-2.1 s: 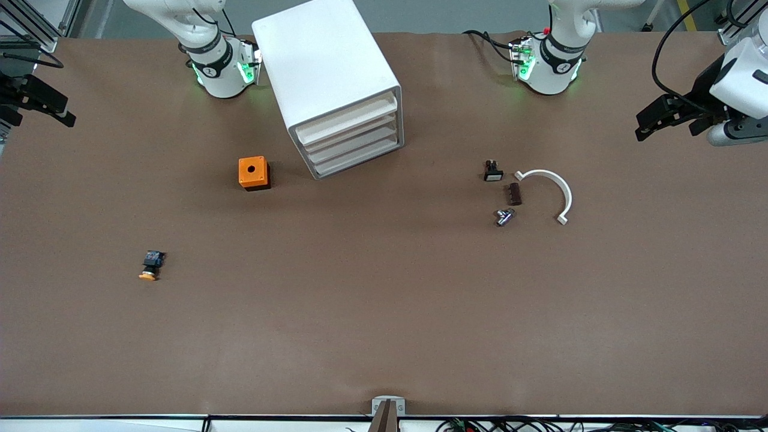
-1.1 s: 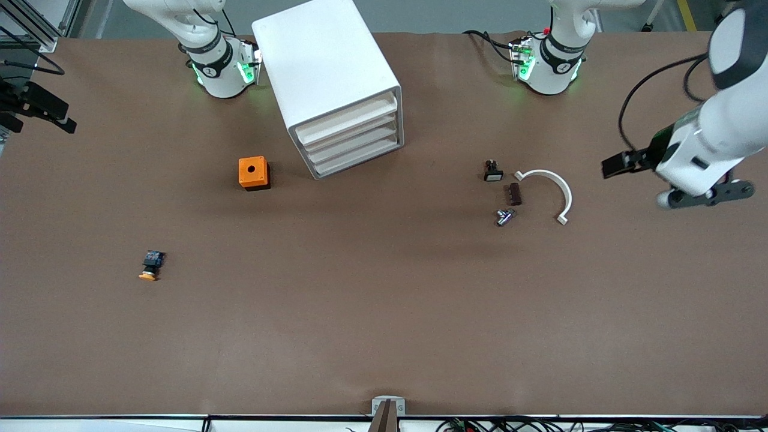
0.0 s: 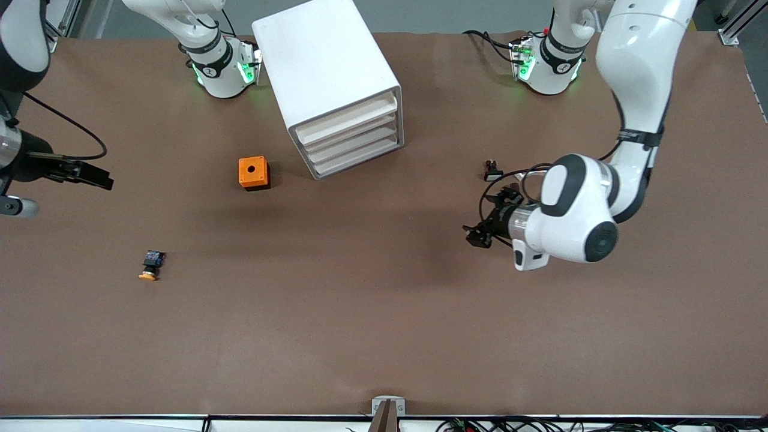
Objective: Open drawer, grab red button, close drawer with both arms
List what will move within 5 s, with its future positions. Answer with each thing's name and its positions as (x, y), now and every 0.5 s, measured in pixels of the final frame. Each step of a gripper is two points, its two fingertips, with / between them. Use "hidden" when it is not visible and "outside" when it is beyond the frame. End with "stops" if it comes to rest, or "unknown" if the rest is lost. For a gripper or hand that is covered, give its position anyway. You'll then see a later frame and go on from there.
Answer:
white drawer: (337, 98) (337, 98) (337, 98) (337, 98) (337, 98) (337, 99) (347, 120) (361, 150) stops
robot's left gripper: (465, 227)/(485, 199) (410, 208)/(416, 175) (373, 190)/(371, 161) (358, 160)/(352, 139) (350, 140)/(346, 128) (346, 131)/(345, 128) (360, 157)/(359, 154) (374, 181)/(374, 178) (385, 201)/(385, 183) (420, 236)/(420, 208) (464, 247)/(466, 213)
robot's right gripper: (67, 178)/(111, 185) (133, 167)/(169, 187) (178, 165)/(212, 188) (177, 166)/(211, 188) (182, 164)/(215, 187) (231, 165)/(262, 189) (278, 154)/(308, 180) (304, 143)/(331, 170) (328, 128)/(354, 156) (358, 128)/(380, 156) (372, 139)/(392, 166)

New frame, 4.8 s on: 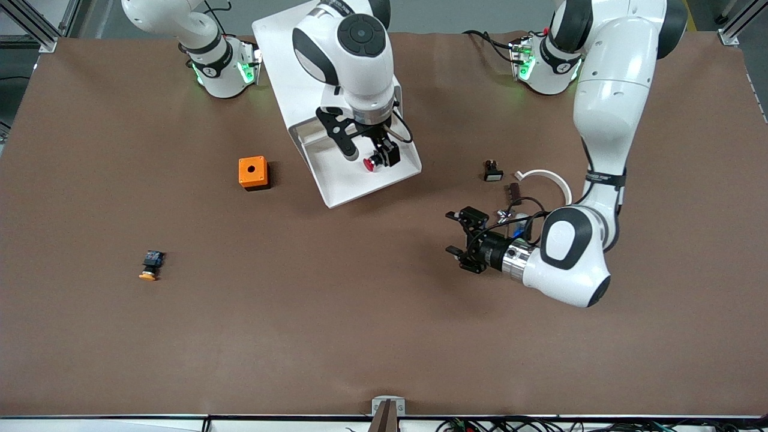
white drawer: (360, 155) (360, 155) (360, 155) (360, 155) (360, 155) (360, 155) (360, 154) (356, 140) (339, 103) stops
red push button: (379, 157) (379, 157) (379, 157) (379, 157) (378, 159) (350, 178) (268, 229) (204, 254) (184, 263) stops
robot's left gripper: (447, 246)/(446, 215) (480, 248)/(485, 212) (495, 242)/(516, 210) (484, 251)/(515, 229) (451, 258)/(483, 239) (420, 253)/(450, 238) (384, 220)/(415, 207) (359, 187)/(388, 175) (344, 154)/(374, 142) (340, 144)/(370, 132) (340, 143)/(370, 132)
robot's right gripper: (366, 135)/(387, 163) (374, 139)/(394, 165) (376, 138)/(396, 163) (377, 142)/(394, 162) (381, 148)/(390, 159) (355, 162)/(367, 172) (265, 214)/(280, 220) (196, 240)/(211, 243) (177, 251)/(192, 254) stops

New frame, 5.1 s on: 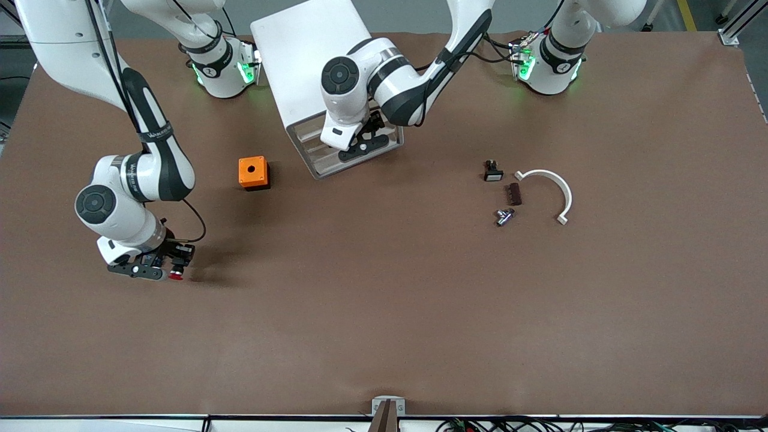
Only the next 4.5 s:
robot's left gripper: (341, 144)/(370, 132) (352, 161)/(381, 148) (379, 197)/(409, 181) (436, 240)/(465, 217) (519, 243)/(552, 219) (607, 220)/(647, 200) (652, 178)/(699, 165) (652, 154)/(701, 147) (635, 141)/(685, 136) (636, 140)/(687, 135)
robot's right gripper: (173, 256)/(187, 258) (165, 255)/(191, 259) (142, 239)/(177, 245) (88, 190)/(132, 194) (37, 162)/(87, 163) (4, 152)/(57, 155) (5, 133)/(58, 134) (16, 122)/(67, 123) stops

